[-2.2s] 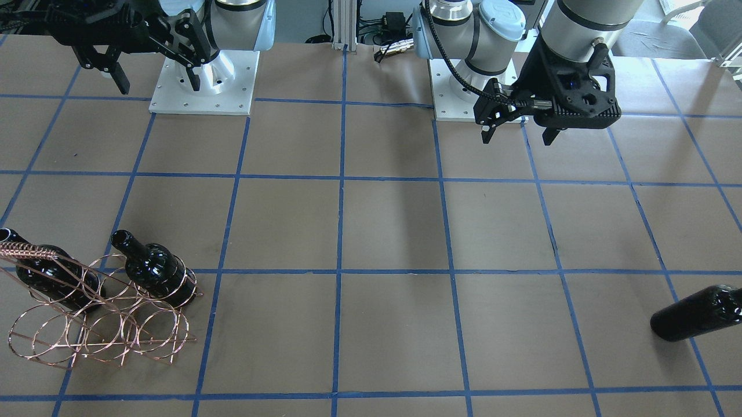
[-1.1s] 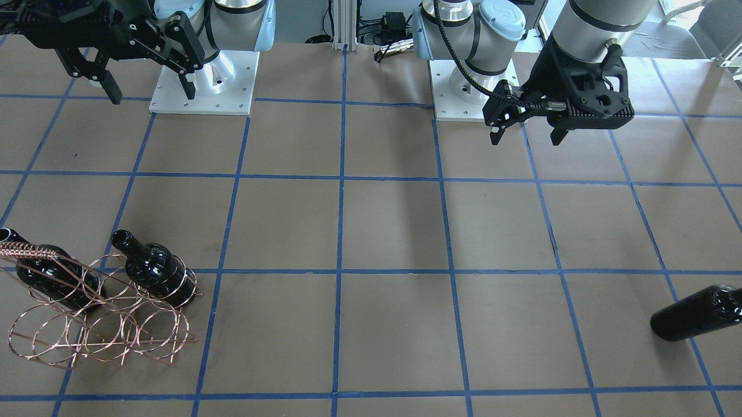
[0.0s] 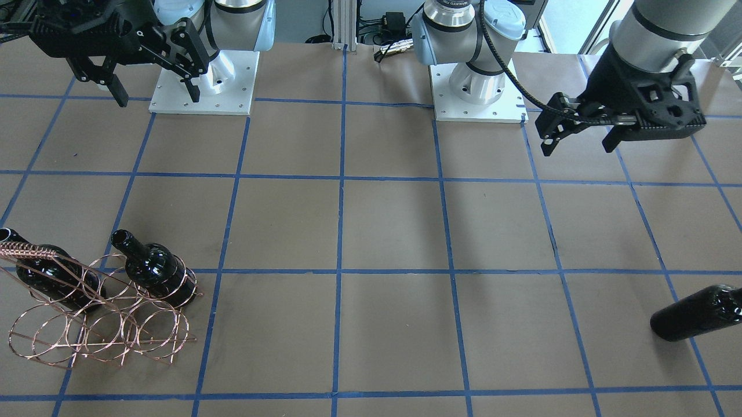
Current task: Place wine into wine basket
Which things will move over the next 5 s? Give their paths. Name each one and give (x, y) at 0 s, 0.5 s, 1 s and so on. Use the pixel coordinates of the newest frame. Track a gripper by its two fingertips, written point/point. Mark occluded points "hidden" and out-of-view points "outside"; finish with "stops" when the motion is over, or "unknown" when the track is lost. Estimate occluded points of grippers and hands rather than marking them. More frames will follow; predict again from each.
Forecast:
dark wine bottle: (706, 312) (706, 312) (706, 312) (706, 312) (706, 312) (706, 312) (706, 312) (706, 312) (705, 301) (653, 291) (592, 280)
robot's left gripper: (604, 149)/(548, 152) (708, 169)/(652, 171) outside outside outside outside/(741, 298) outside/(739, 300) outside/(741, 297) outside/(740, 288) (727, 281)/(708, 280) (642, 265)/(624, 264)
robot's right gripper: (197, 98)/(129, 100) (195, 98)/(127, 99) (194, 98)/(126, 99) (197, 98)/(129, 101) (196, 100)/(128, 102) (192, 115)/(123, 116) (191, 121)/(122, 121) stops

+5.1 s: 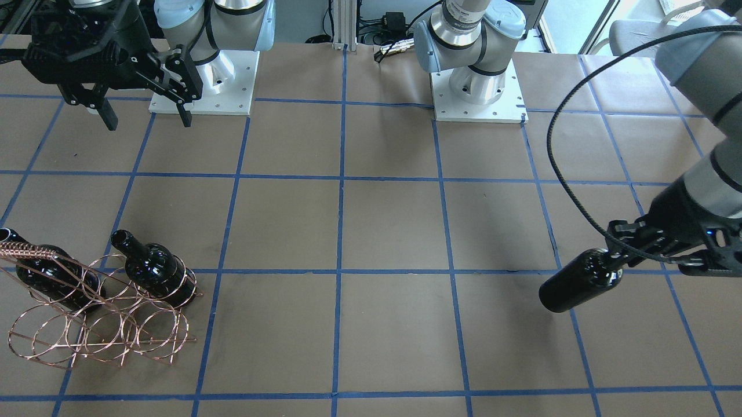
dark wine bottle: (586, 279) (524, 249) (463, 218) (445, 208) (441, 203) stops
robot's left gripper: (631, 262)/(613, 262) (539, 230)/(521, 229) (477, 200)/(460, 197) (463, 190)/(447, 187) (462, 192)/(446, 190) (476, 189)/(440, 185) (537, 179)/(482, 178) (637, 179)/(581, 186) (674, 172)/(620, 178) (672, 160)/(618, 165) (671, 154)/(618, 160)
robot's right gripper: (188, 123)/(118, 124) (183, 122)/(112, 122) (182, 121)/(111, 121) (182, 120)/(111, 120) (182, 120)/(112, 120) (184, 116)/(114, 115) (201, 111)/(132, 110) (278, 121)/(216, 118) (373, 143)/(316, 137) (441, 164)/(390, 156) (469, 164)/(419, 158)

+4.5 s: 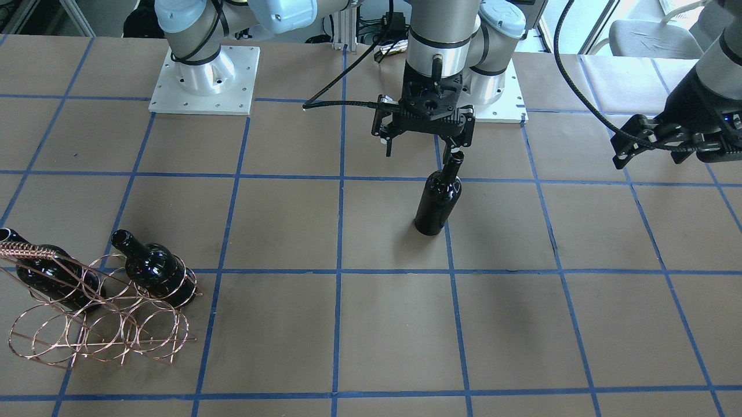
dark wine bottle: (439, 198) (439, 198) (439, 198) (439, 198) (439, 198) (440, 198) (436, 194) (385, 161) (302, 153) (205, 157) (108, 161)
robot's left gripper: (672, 160)/(618, 165) (671, 154)/(618, 160) (668, 149)/(615, 155) (666, 147)/(614, 153) (668, 147)/(617, 152) (667, 147)/(616, 151) (666, 146)/(615, 150) (658, 150)/(607, 153) (622, 159)/(570, 160) (577, 149)/(522, 150) (563, 140)/(510, 141)
robot's right gripper: (441, 164)/(389, 156) (468, 164)/(419, 158) (477, 166)/(430, 163) (475, 176)/(431, 175) (467, 178)/(434, 177) (462, 177)/(438, 176) (458, 175)/(441, 175) (417, 147)/(399, 147) (285, 70)/(262, 70) (145, 30)/(117, 30) (58, 70)/(29, 72)

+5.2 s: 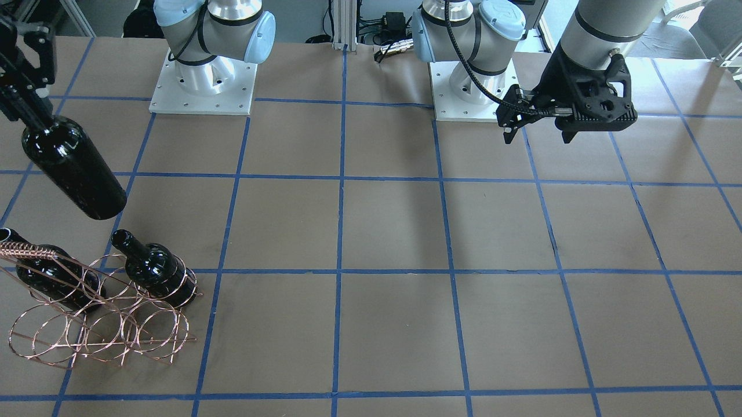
dark wine bottle: (70, 162) (63, 213) (61, 232) (65, 241) (71, 248) (77, 254) (83, 257) (90, 265) (96, 270) (102, 273) (102, 273)
robot's right gripper: (45, 106)/(16, 109) (36, 170)/(7, 176) (32, 195)/(4, 202) (32, 206)/(4, 212) (36, 219)/(9, 225) (44, 220)/(17, 226) (51, 222)/(25, 228) (57, 236)/(32, 242) (69, 251)/(46, 257) (79, 252)/(56, 258) (85, 249)/(40, 257)

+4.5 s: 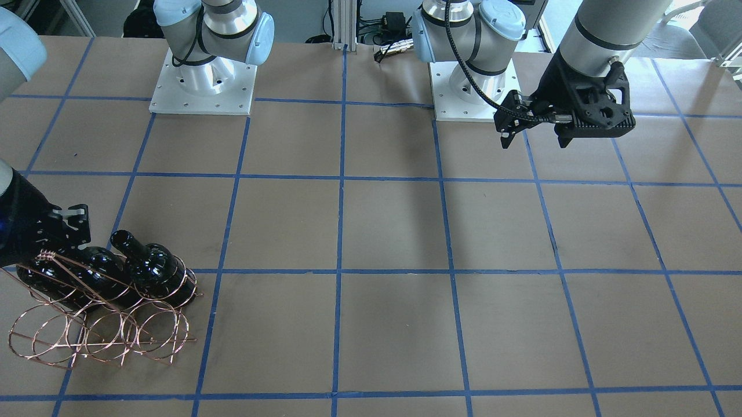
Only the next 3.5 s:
robot's right gripper: (79, 252)/(56, 258) (85, 249)/(41, 257) (80, 213)/(10, 218) (192, 137)/(125, 137) (222, 123)/(157, 125) (221, 120)/(156, 122) (221, 118)/(155, 121) (215, 118)/(149, 124)

